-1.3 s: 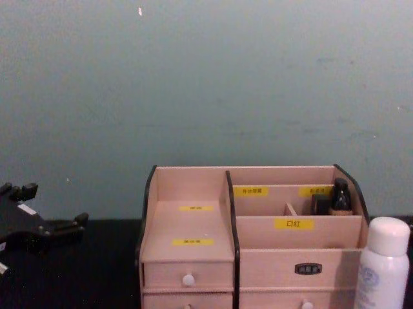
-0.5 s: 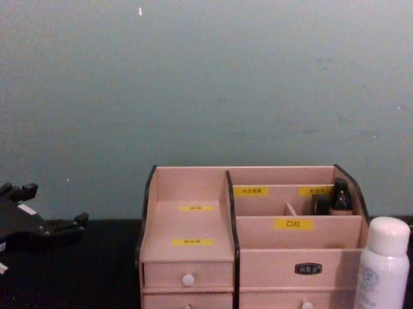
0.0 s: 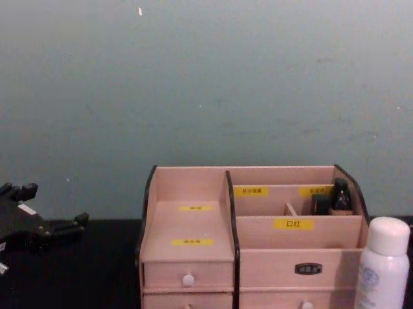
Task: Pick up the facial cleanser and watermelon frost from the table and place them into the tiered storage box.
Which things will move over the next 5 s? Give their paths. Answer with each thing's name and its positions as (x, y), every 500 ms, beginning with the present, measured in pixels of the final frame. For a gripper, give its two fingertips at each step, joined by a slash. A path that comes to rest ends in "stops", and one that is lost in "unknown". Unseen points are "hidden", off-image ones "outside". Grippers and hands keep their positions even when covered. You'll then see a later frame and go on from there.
right gripper: outside outside outside outside outside outside (365, 283)/(401, 252) (360, 283)/(397, 252) (355, 282)/(393, 251) (355, 280)/(387, 255) (359, 278)/(381, 261)

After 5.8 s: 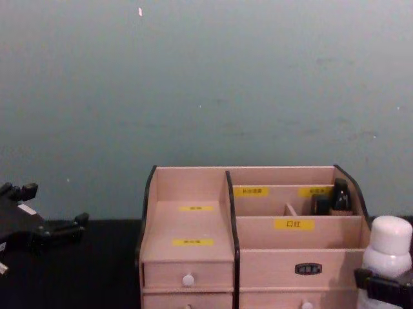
white spray bottle: (385, 293) (384, 254) (378, 212) (344, 165) (306, 153) (289, 152) (280, 161) (277, 176) (273, 192) (272, 193) (272, 196)
right gripper: (359, 278)/(381, 261) (360, 242)/(380, 227) (354, 202)/(373, 189) (320, 156)/(338, 146) (285, 143)/(303, 135) (270, 143)/(286, 135) (261, 153)/(277, 145) (257, 169)/(272, 161) (253, 185)/(267, 176) (251, 186)/(269, 174) (247, 185)/(273, 169)

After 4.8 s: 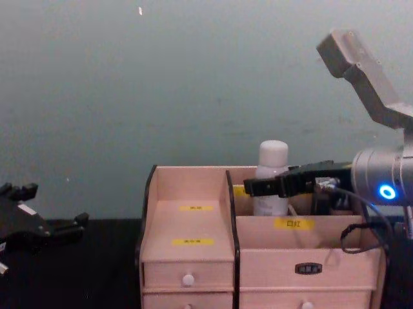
right gripper: (247, 187)/(272, 171) (248, 183)/(274, 167) (287, 211)/(320, 189) (327, 239)/(367, 210) outside outside outside outside outside outside outside

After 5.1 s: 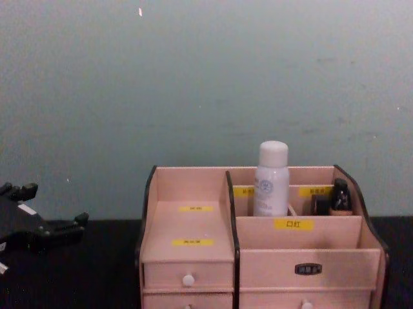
frosted cream jar with blue lid: hidden hidden hidden (318, 266) (260, 194) (208, 171) (191, 186) (190, 204) (190, 209) stops
right gripper: outside outside outside (299, 266)/(328, 232) (235, 190)/(262, 166) (190, 167)/(211, 148) (174, 181)/(194, 163) (174, 200)/(193, 181) (174, 205)/(194, 186) (172, 205)/(199, 185) (170, 204)/(205, 182)

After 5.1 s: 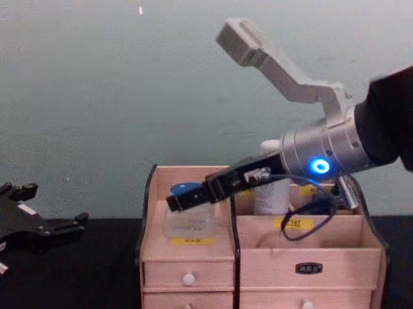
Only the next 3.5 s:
right gripper: (170, 203)/(206, 182) (175, 126)/(217, 108) (293, 111)/(347, 94) outside outside outside outside outside

